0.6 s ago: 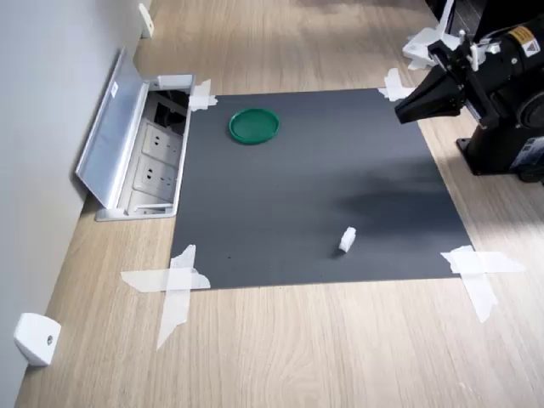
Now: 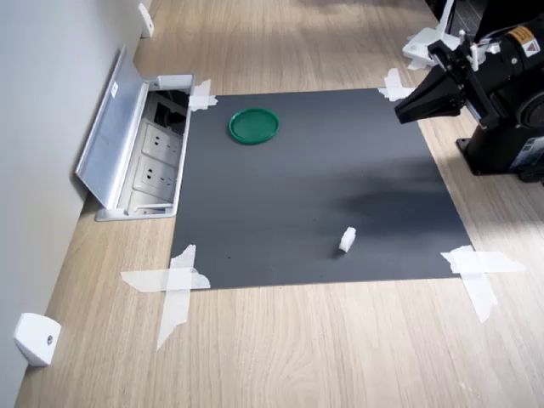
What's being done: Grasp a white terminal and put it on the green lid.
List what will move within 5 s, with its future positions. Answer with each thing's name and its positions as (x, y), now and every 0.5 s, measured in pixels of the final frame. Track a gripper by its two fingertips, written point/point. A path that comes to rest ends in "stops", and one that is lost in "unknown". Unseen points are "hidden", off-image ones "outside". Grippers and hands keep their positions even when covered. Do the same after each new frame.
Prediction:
black robot gripper: (395, 110)/(400, 122) (389, 95)/(396, 104) (382, 80)/(392, 87) (355, 78)/(390, 95) (327, 107)/(382, 131) (316, 160)/(369, 181) (309, 202)/(357, 219) (303, 220)/(348, 237) (313, 200)/(360, 218) (325, 206)/(373, 224) (322, 229)/(367, 245)

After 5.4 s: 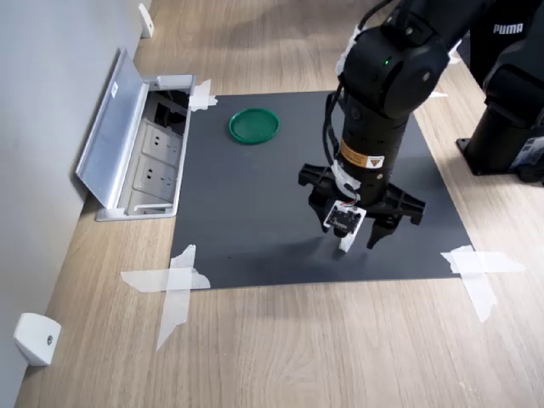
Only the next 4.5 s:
white terminal block: (348, 240) (348, 240) (348, 240) (327, 204) (302, 159) (282, 139) (265, 124) (255, 115) stops
black robot gripper: (326, 232)/(369, 248) (329, 237)/(366, 252) (333, 243)/(363, 255) (316, 208)/(338, 217) (294, 163)/(308, 169) (277, 143)/(287, 147) (261, 129)/(269, 133) (251, 121)/(258, 124) outside (382, 30)/(384, 43)

